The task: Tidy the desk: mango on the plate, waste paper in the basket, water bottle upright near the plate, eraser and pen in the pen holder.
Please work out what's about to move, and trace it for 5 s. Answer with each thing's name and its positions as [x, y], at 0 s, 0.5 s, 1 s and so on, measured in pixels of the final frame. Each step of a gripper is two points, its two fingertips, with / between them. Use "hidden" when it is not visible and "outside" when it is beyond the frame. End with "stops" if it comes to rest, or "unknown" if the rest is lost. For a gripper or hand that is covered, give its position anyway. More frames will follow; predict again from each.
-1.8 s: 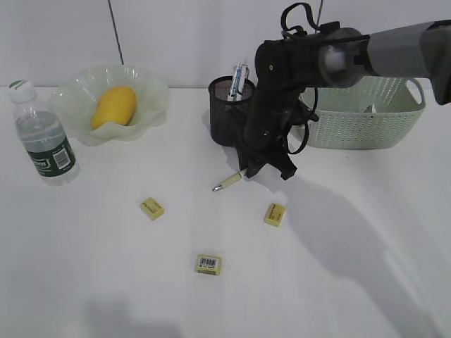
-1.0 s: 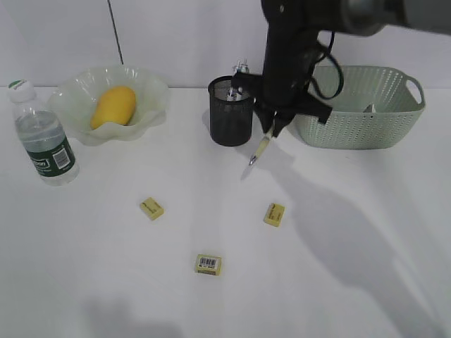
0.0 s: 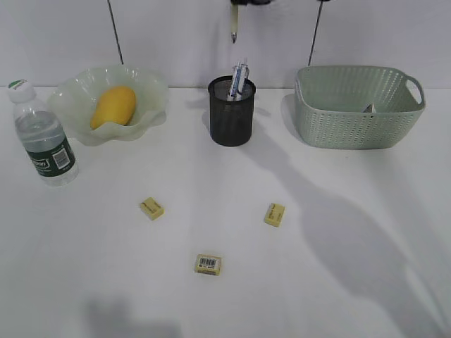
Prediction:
cream pen: [235, 4] [235, 48] [215, 69] [223, 96] [226, 100] stops
robot's right gripper: outside [233, 46]/[240, 45] [211, 66]/[218, 65] [209, 75]/[228, 70] [229, 59]/[257, 52] [259, 97]/[289, 85] [290, 104]/[323, 89] [361, 168]/[395, 147] [433, 208]/outside outside outside

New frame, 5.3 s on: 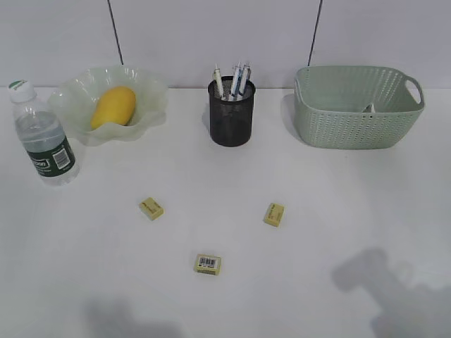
robot's left gripper: outside outside outside outside outside outside outside outside outside [42, 131]/[73, 144] [79, 167]/[106, 184]

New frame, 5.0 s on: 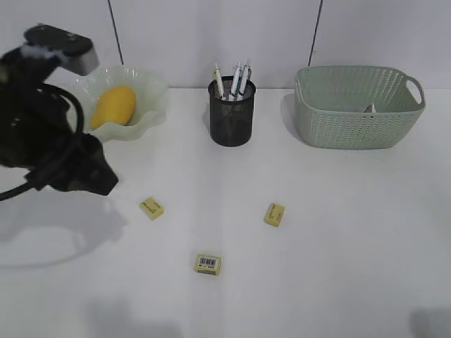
robot's left gripper: [79, 167]/[106, 184] [105, 170]/[132, 188] [127, 177]/[152, 195] [131, 185]/[157, 204] [136, 188]/[159, 207] [140, 200]/[159, 217] [142, 203]/[157, 217] [143, 191]/[155, 202] [178, 89]/[193, 98] [213, 51]/[229, 56] [221, 70]/[236, 74]

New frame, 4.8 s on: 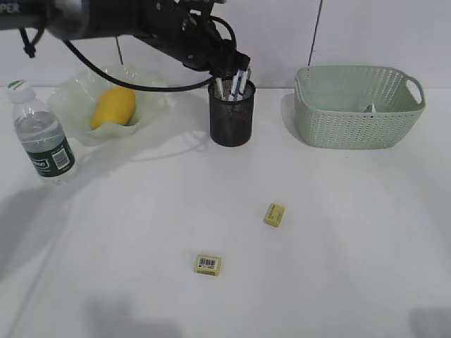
robot's left gripper: [220, 64]/[236, 68] [219, 69]/[237, 74] [216, 73]/[238, 79] [208, 40]/[233, 46] [182, 84]/[207, 92] [171, 108]/[196, 116] [169, 121]/[195, 129] [73, 155]/[102, 169] outside outside outside

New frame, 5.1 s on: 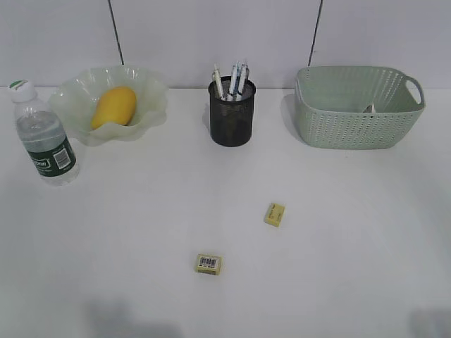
robot's right gripper: outside outside outside outside outside outside outside outside [428, 173]/outside [367, 174]/[409, 159] [321, 205]/[353, 180]

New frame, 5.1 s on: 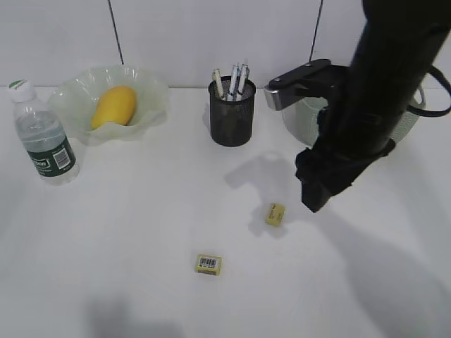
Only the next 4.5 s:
robot's right gripper: [311, 201]/[342, 177] [281, 213]/[305, 187] [266, 222]/[285, 194] [265, 233]/[281, 204] [262, 220]/[277, 193] [267, 229]/[280, 205] [266, 220]/[275, 205] [251, 151]/[261, 138] [237, 88]/[251, 75] [243, 52]/[260, 43]

